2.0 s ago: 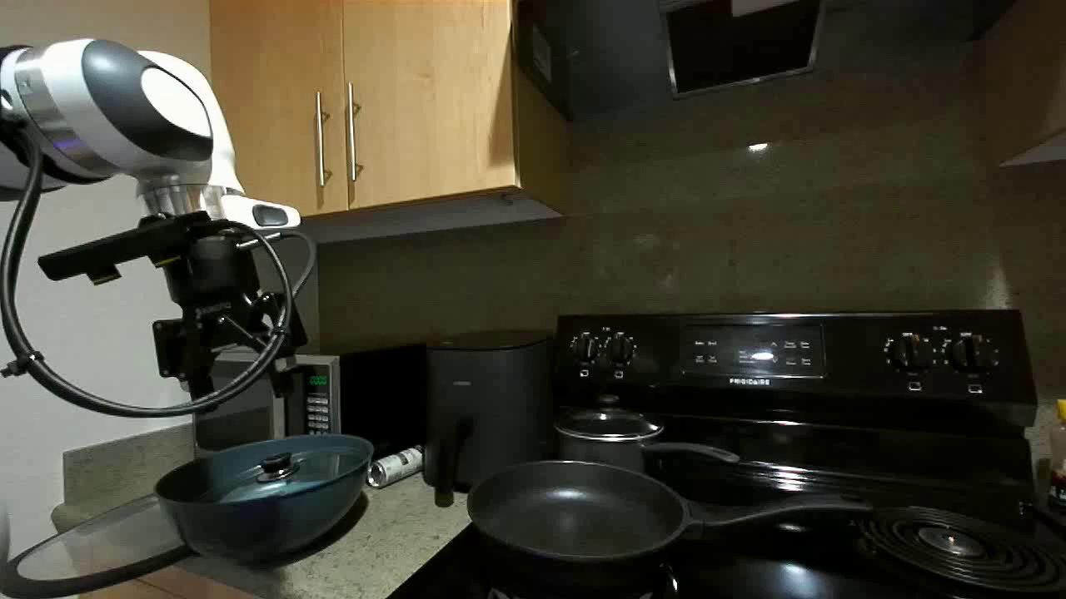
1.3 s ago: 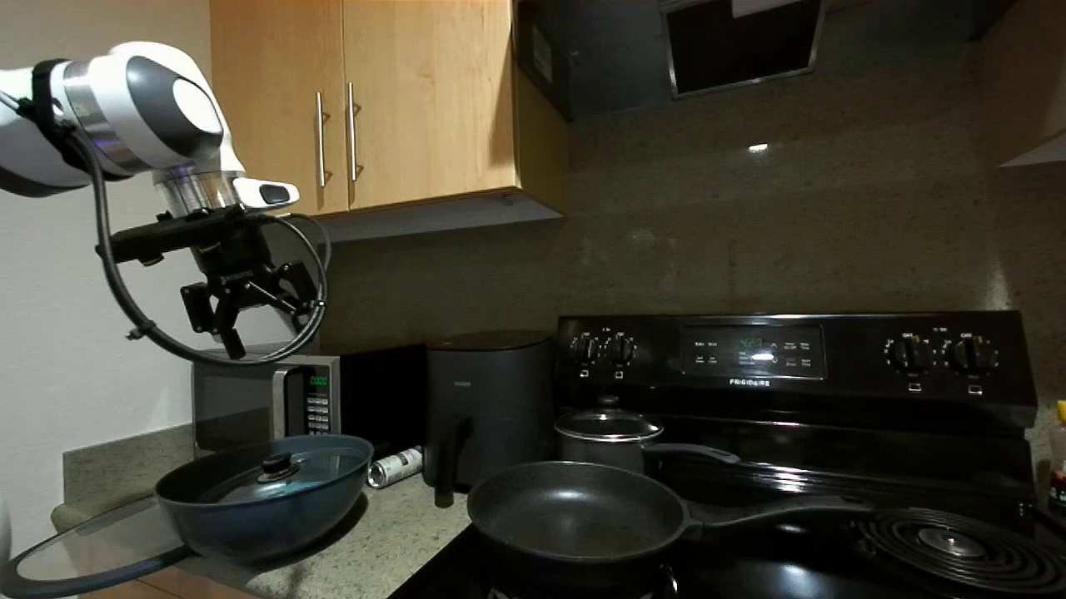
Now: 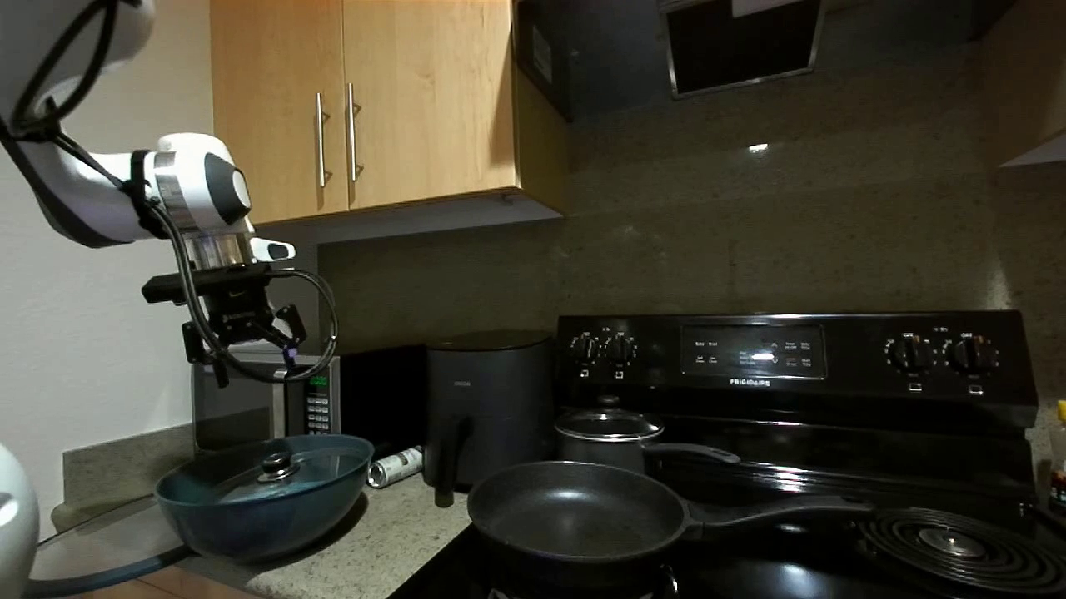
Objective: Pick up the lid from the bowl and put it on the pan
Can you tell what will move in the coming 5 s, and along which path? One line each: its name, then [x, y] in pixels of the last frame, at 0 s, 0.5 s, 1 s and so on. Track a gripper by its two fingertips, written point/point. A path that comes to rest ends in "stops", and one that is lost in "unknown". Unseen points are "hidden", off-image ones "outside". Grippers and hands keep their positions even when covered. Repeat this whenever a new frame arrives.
glass lid with metal rim and knob: [277, 484] [277, 484] [277, 484] [274, 484] [270, 484] [270, 484] [270, 486] [270, 487] [268, 487] [267, 483] [268, 445]
glass lid with dark rim: [112, 544] [112, 544] [112, 544] [109, 545] [105, 547] [103, 551] [108, 564] [113, 578] hidden hidden hidden
gripper: [291, 371]/[230, 384] [294, 382]/[233, 394] [300, 440]/[240, 448] [290, 460]/[235, 466] [288, 456]/[244, 460] [298, 452]/[240, 457] [302, 459]/[244, 465] [296, 468]/[249, 471] [287, 468]/[256, 469] [285, 467]/[255, 468] [287, 413]/[258, 415]

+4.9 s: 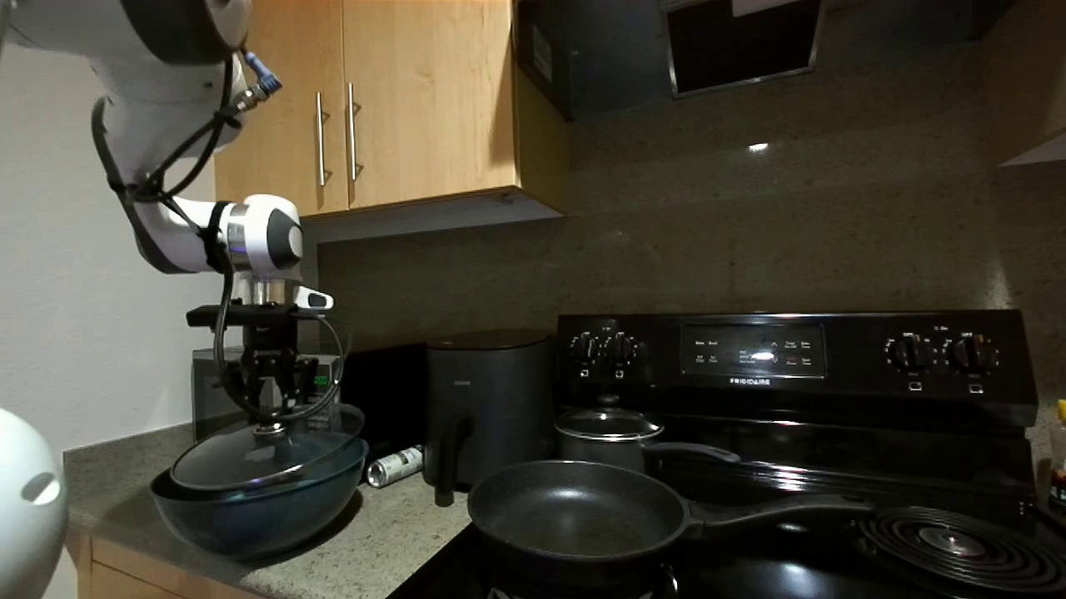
glass lid with metal rim and knob: [268, 449] [264, 420] [283, 467] [278, 506] [301, 501] [370, 478] [428, 468] [471, 458] [514, 449] [564, 460] [569, 473]
gripper: [288, 424]/[258, 425] [280, 389]/[250, 392] [311, 430]/[287, 427] [287, 488]/[271, 476] [306, 477]/[292, 465] [383, 441]/[378, 424] [403, 443]/[400, 424] [479, 416]/[479, 396] [510, 417]/[510, 397] [552, 433]/[556, 413] [563, 441]/[566, 424]

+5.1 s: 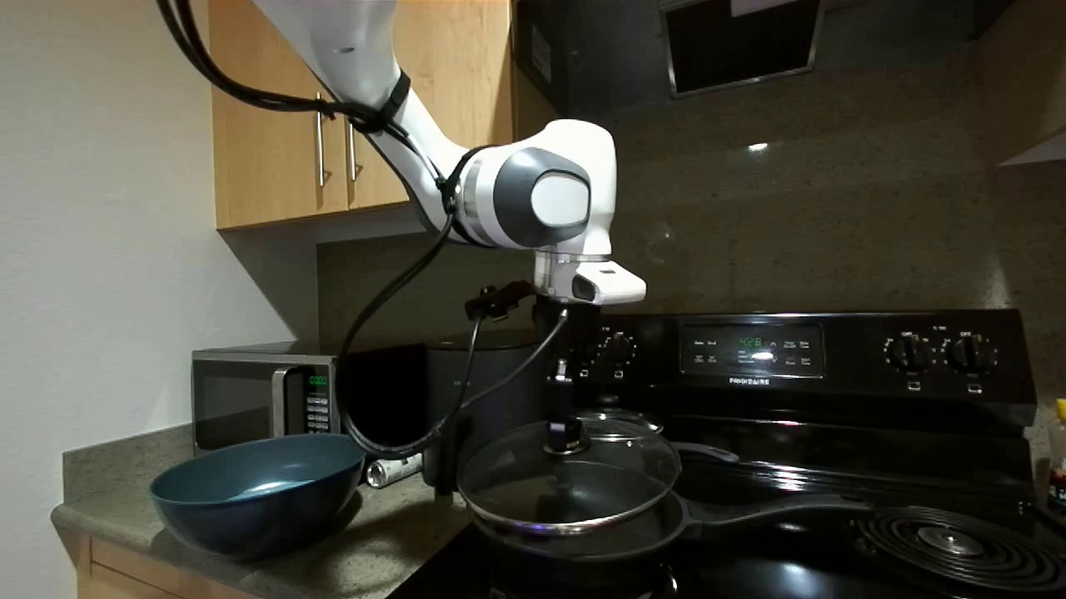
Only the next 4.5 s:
glass lid with metal rim and knob: [570, 474] [556, 515] [576, 496] stops
gripper: [559, 447]/[563, 430] [545, 487]/[550, 469] [566, 463]/[571, 446] [572, 437]/[576, 421] [559, 448]/[561, 433] [563, 469]/[565, 454] [568, 477]/[570, 461] [574, 470]/[574, 454] [568, 475]/[569, 458] [572, 462]/[572, 435]

